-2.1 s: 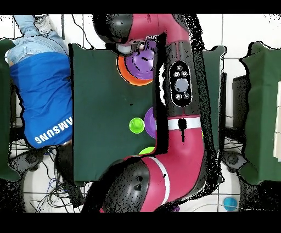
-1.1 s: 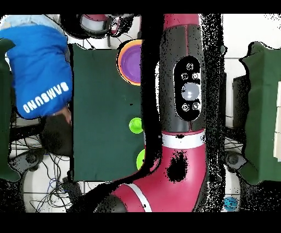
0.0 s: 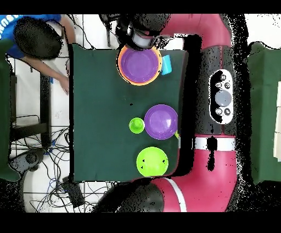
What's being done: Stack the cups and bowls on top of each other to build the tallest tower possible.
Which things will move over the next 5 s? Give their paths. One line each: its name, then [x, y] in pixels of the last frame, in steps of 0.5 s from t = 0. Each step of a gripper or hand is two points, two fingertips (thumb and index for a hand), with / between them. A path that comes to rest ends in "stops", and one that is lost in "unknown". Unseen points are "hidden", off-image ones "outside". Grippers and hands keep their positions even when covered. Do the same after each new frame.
hand on the left: [69, 86]/[69, 95] [66, 62]/[66, 70] [63, 46]/[65, 57] [63, 43]/[65, 57] [62, 44]/[64, 57] [54, 43]/[56, 52] [43, 39]/[43, 43] outside outside outside outside
hand on the right: [70, 49]/[76, 54] [75, 25]/[86, 32] [74, 18]/[88, 25] [74, 18]/[88, 25] [74, 18]/[88, 25] [74, 18]/[88, 25] [75, 18]/[87, 25] outside outside outside outside
gripper: [138, 37]/[148, 41] [144, 40]/[153, 44] [143, 48]/[152, 52] [145, 62]/[155, 65] [163, 81]/[173, 85] [170, 87]/[179, 91] [170, 95]/[179, 98] [169, 100]/[177, 103] [171, 104]/[178, 107] [174, 110]/[182, 112] [169, 111]/[177, 112]

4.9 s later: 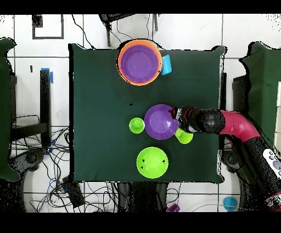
purple bowl: [162, 122] [162, 124] [165, 126] [167, 128] stops
lime green cup: [184, 135] [186, 135] [191, 136] [197, 136] [199, 133] [201, 130] [203, 125] [205, 120] [206, 117] [206, 116] hidden
gripper: [172, 111]/[179, 112] [164, 109]/[171, 110] [160, 107]/[167, 108] [159, 106]/[166, 106] [166, 101]/[174, 101] [170, 100]/[177, 100] [167, 100]/[174, 100] [168, 99]/[175, 99] [171, 99]/[178, 99] [173, 100]/[181, 99] [175, 107]/[183, 105]

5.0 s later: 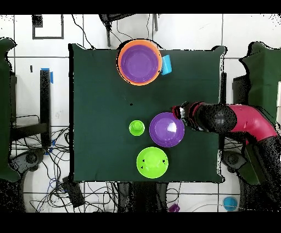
gripper: [175, 107]/[183, 105] [174, 111]/[183, 109] [174, 116]/[183, 114] [174, 117]/[183, 115] [170, 123]/[178, 121] [167, 124]/[174, 123] [168, 123]/[175, 122] [178, 121]/[185, 119] [184, 120]/[192, 119] [184, 121]/[192, 120] [181, 119]/[189, 118]

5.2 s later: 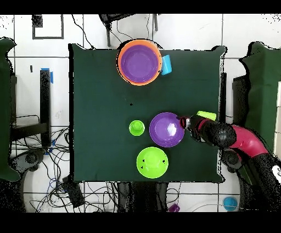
purple bowl: [167, 130] [171, 128] [162, 113] [161, 111] [160, 111] [158, 112] stops
gripper: [179, 117]/[187, 117] [175, 112]/[182, 112] [173, 114]/[173, 114] [172, 114]/[172, 114] [173, 114]/[173, 114] [175, 108]/[182, 107] [177, 105]/[185, 104] [177, 105]/[184, 104] [173, 108]/[181, 107] [167, 111]/[174, 110] [166, 110]/[174, 109]

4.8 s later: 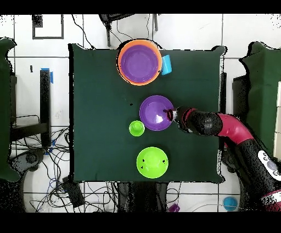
purple bowl: [157, 113] [157, 113] [157, 113] [157, 113] [157, 113] [157, 113] [157, 113] [155, 113] [155, 112] [156, 107] [154, 93]
gripper: [166, 110]/[174, 109] [166, 110]/[173, 109] [166, 110]/[173, 109] [170, 109]/[177, 108] [170, 109]/[177, 108] [166, 109]/[173, 108] [162, 108]/[169, 108] [166, 107]/[167, 107] [166, 108]/[166, 108] [171, 102]/[171, 102] [167, 84]/[167, 84]

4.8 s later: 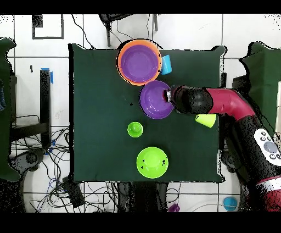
purple bowl: [158, 100] [147, 84] [153, 74] [155, 62] [142, 43] [133, 39] [133, 41] [140, 46] [145, 47] [145, 47] [143, 53]
gripper: [171, 92]/[171, 92] [163, 77]/[163, 77] [171, 68]/[171, 68] [175, 53]/[175, 53] [160, 35]/[160, 35] [146, 34]/[146, 34] [148, 37]/[148, 37] [155, 40]/[155, 40] [162, 40]/[162, 40] [162, 41]/[162, 41] [159, 48]/[159, 48]

